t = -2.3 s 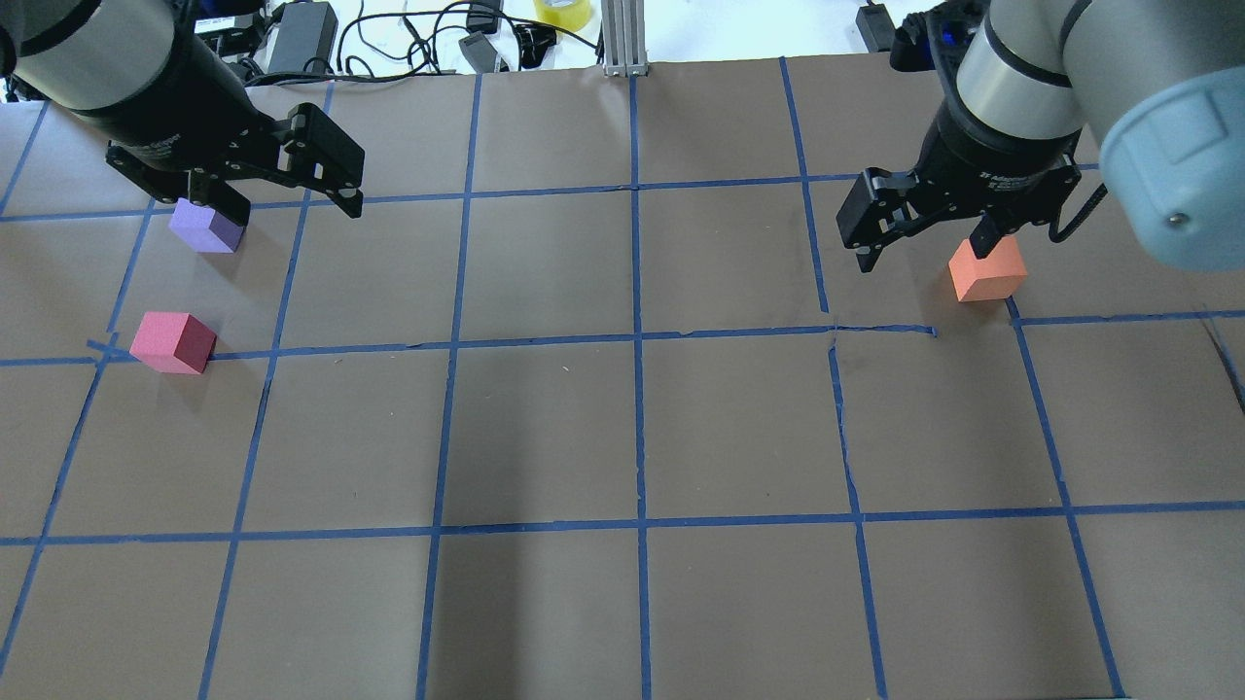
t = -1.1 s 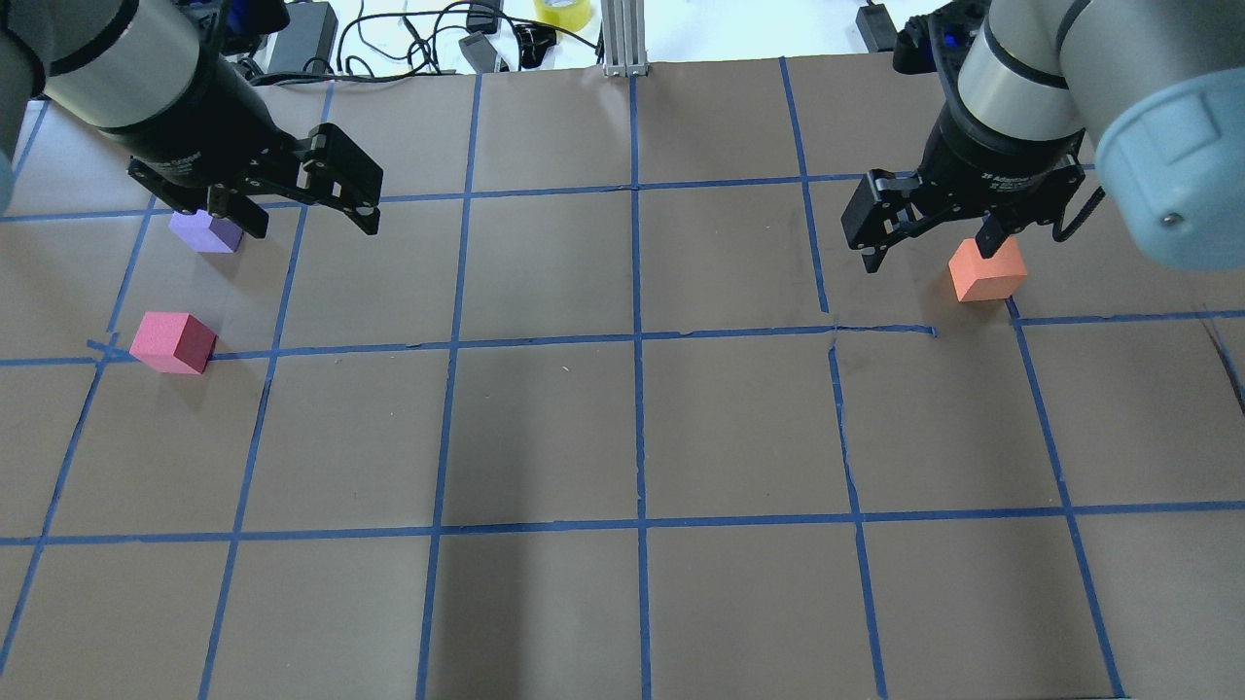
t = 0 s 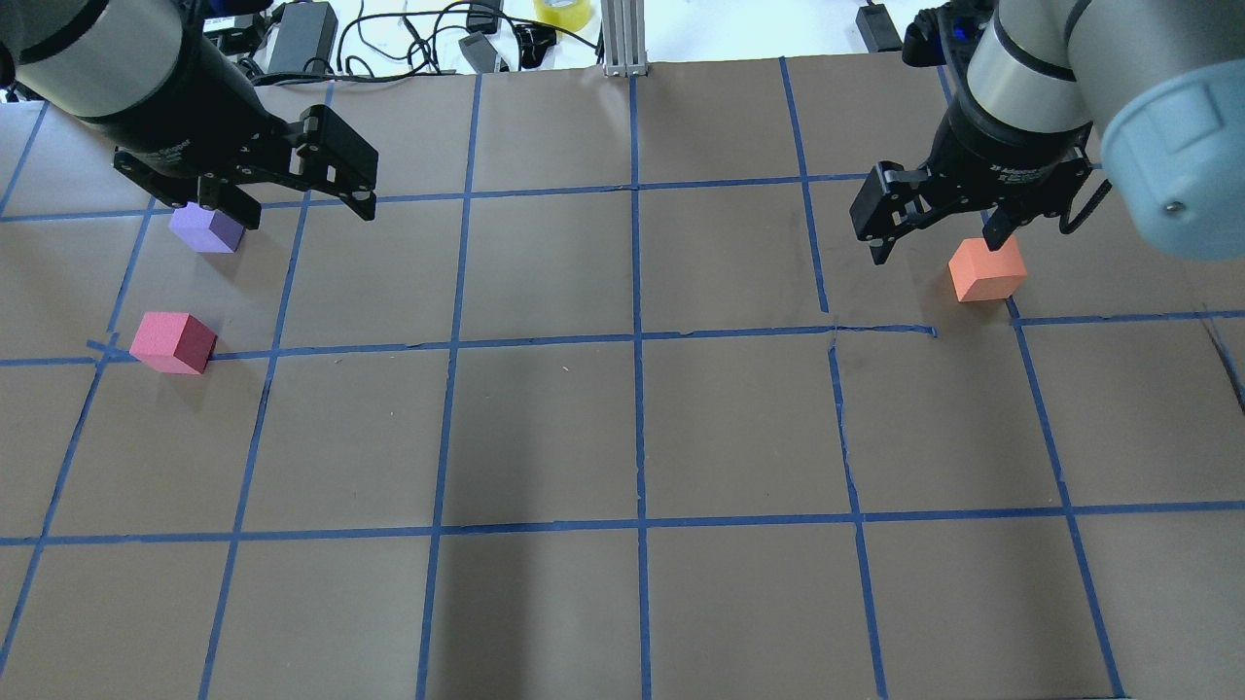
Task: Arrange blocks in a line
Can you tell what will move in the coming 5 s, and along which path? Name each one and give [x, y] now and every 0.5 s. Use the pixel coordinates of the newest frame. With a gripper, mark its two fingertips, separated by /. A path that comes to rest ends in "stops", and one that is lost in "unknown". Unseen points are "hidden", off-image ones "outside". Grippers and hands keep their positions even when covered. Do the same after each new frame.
orange cube: [986, 268] [986, 268] [986, 268] [986, 268] [986, 268] [986, 268] [987, 268] [990, 267] [986, 255] [901, 230] [758, 223]
robot's left gripper: [264, 219]/[368, 210] [265, 223]/[370, 207] [267, 225]/[371, 209] [269, 229]/[372, 216] [262, 223]/[366, 216] [214, 214]/[320, 234] [229, 221]/[332, 240] [270, 225]/[370, 225] [295, 238]/[394, 229] stops
robot's right gripper: [881, 253]/[986, 241] [927, 238]/[1031, 232] [984, 222]/[1081, 222] [987, 200]/[1070, 194] [969, 226]/[1041, 217] [961, 243]/[1029, 233] [964, 254]/[1031, 242] [967, 261]/[1018, 252] [970, 249]/[1011, 241] [886, 215]/[930, 208] [737, 210]/[780, 208]

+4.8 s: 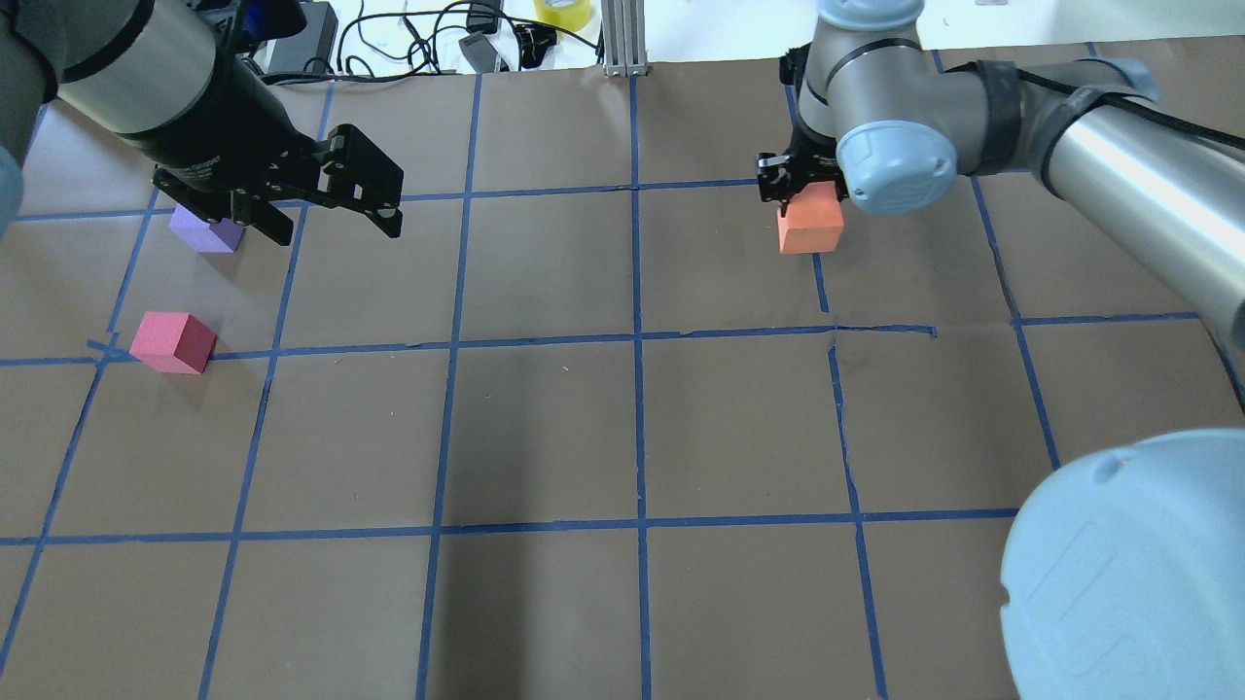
orange cube: [809, 218] [679, 236] [609, 264] [595, 277] stops
robot's left gripper: [295, 237]/[394, 227] [284, 230]/[384, 223] [278, 228]/[379, 221] [251, 229]/[356, 226] [188, 226]/[302, 236] [185, 228]/[299, 239] [207, 221]/[316, 231] [262, 204]/[358, 204] [410, 196]/[491, 186] [520, 226]/[589, 217] [567, 252]/[632, 244]
robot's right gripper: [791, 208]/[835, 205] [660, 223]/[701, 224] [587, 255]/[626, 258] [582, 266]/[622, 268] [567, 258]/[630, 262] [586, 208]/[661, 214] [685, 172]/[770, 168] [805, 207]/[898, 197] [828, 222]/[924, 211] [836, 225]/[937, 214] [843, 232]/[945, 222]

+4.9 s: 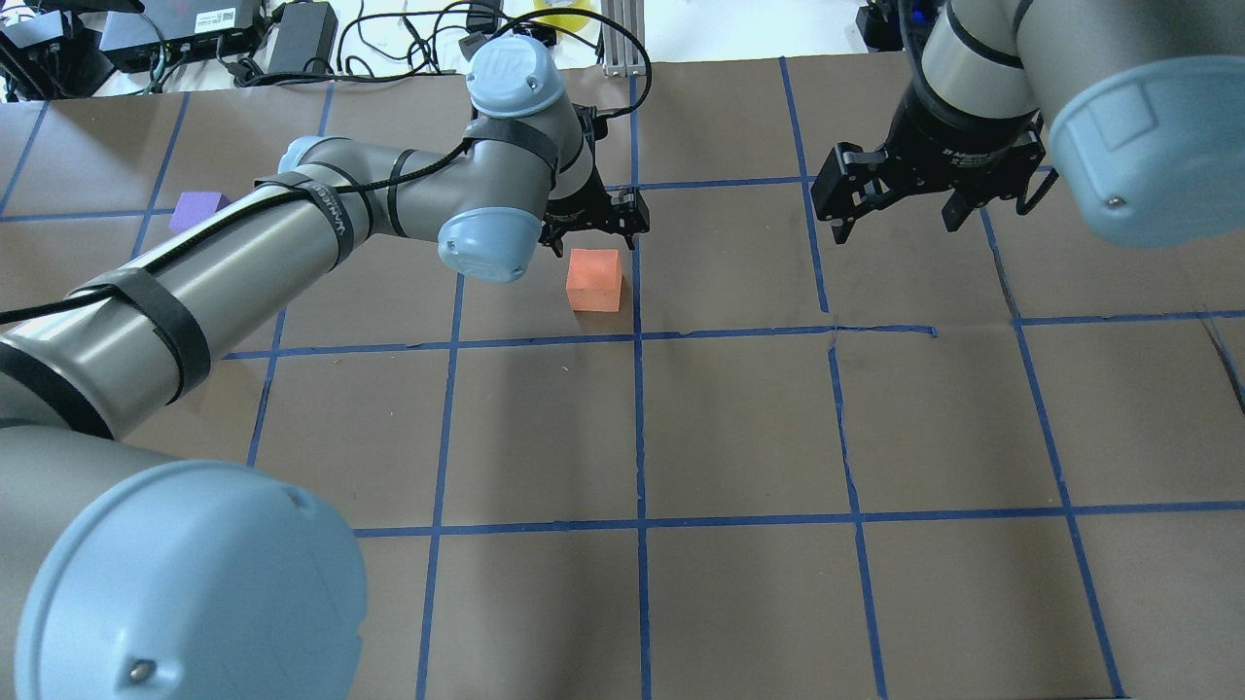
orange cube: [595, 280] [595, 280] [546, 329] [492, 384] [488, 390] [486, 393] [486, 393] [486, 393] [483, 389] [454, 374] [314, 319]
robot's left gripper: [565, 249]/[630, 241] [563, 259]/[624, 256] [570, 267]/[609, 266] [551, 231]/[564, 230] [464, 207]/[464, 207] [447, 266]/[490, 256] [440, 355]/[506, 327] [461, 404]/[526, 374] [464, 392]/[516, 372] [450, 373]/[489, 361] [301, 302]/[338, 298]

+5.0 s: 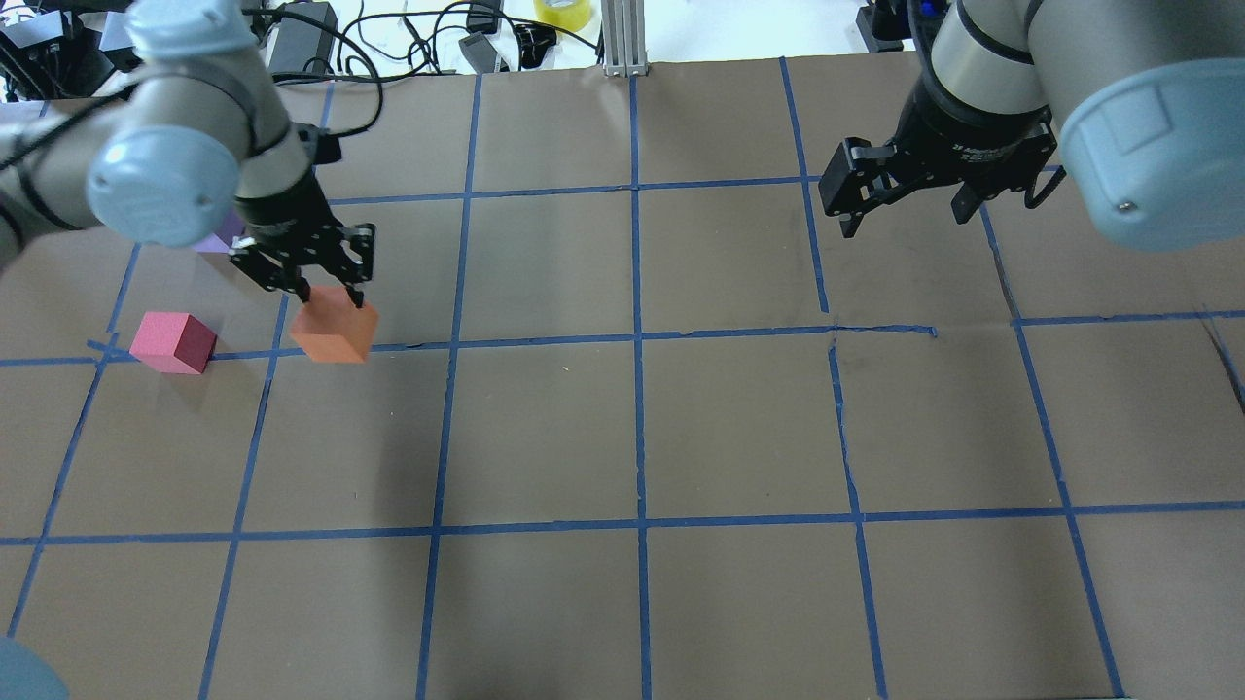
orange cube: [335, 325] [166, 266] [161, 226] [179, 251] [181, 265] [189, 279] stops
robot's left gripper: [324, 310]/[361, 306] [151, 250]/[183, 255] [155, 208]/[186, 210] [178, 237]/[208, 234] [171, 253]/[201, 249] [181, 266]/[210, 263] [181, 274]/[209, 271] [184, 277]/[212, 273] [166, 275]/[223, 269] [118, 254]/[189, 250] [257, 224]/[348, 215]
robot's right gripper: [850, 226]/[953, 214] [851, 226]/[954, 213] [847, 229]/[950, 217] [843, 234]/[944, 222] [843, 235]/[944, 223] [848, 234]/[950, 221] [852, 221]/[956, 208] [849, 207]/[953, 194] [854, 210]/[959, 197] [860, 239]/[967, 226] [867, 264]/[977, 251]

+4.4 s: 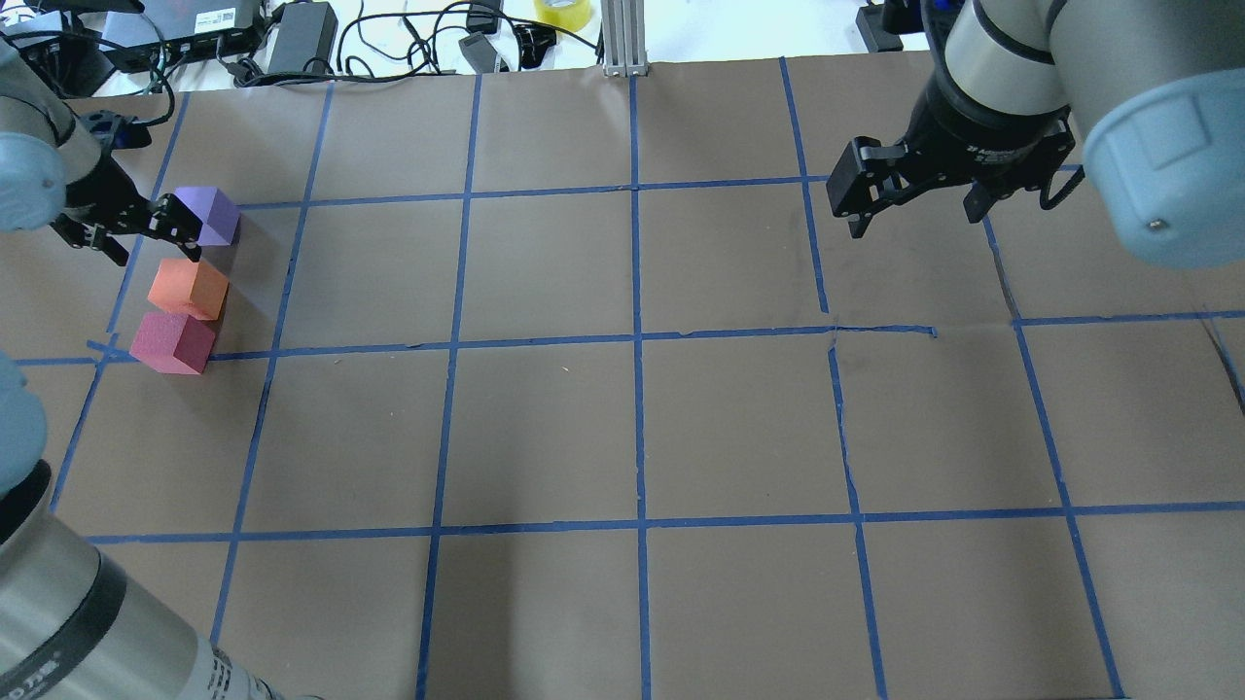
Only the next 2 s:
robot's left gripper: [129, 260]/[197, 256] [201, 224]/[288, 217] [385, 234]/[488, 218] [266, 207]/[378, 190] [210, 214]/[319, 197]
robot's right gripper: [859, 229]/[966, 216] [867, 263]/[976, 250] stops

